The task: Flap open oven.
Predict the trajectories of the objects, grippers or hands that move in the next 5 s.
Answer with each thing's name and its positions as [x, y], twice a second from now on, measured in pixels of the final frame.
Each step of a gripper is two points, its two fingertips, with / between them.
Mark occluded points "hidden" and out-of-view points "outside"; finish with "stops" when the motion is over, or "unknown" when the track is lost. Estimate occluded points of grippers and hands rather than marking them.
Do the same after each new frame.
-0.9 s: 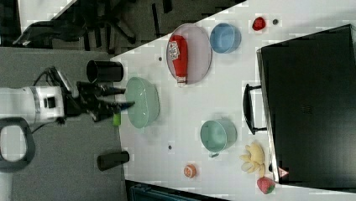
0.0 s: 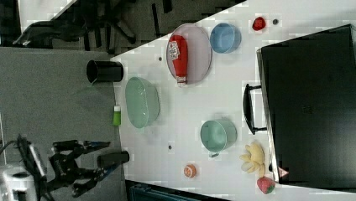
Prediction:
oven door with black handle: [264, 108] [264, 108] [264, 108] [264, 108] [264, 108] [264, 108] [264, 108] [264, 108] [258, 108] [253, 107] [251, 107]
robot gripper: [110, 144]/[118, 165] [133, 144]/[138, 155] [158, 137]/[162, 142] [191, 127]/[193, 131] [225, 118]/[225, 122] [253, 112]/[252, 116] [265, 111]/[263, 114] [265, 110]/[264, 113] [253, 110]/[252, 112] [242, 110]/[240, 112] [238, 111]/[236, 112]

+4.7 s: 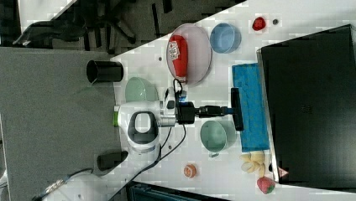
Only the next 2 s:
robot gripper: [236, 110]/[235, 112] [239, 111]/[237, 112] [241, 112]/[240, 113] [208, 107]/[208, 110] [170, 102]/[171, 106]

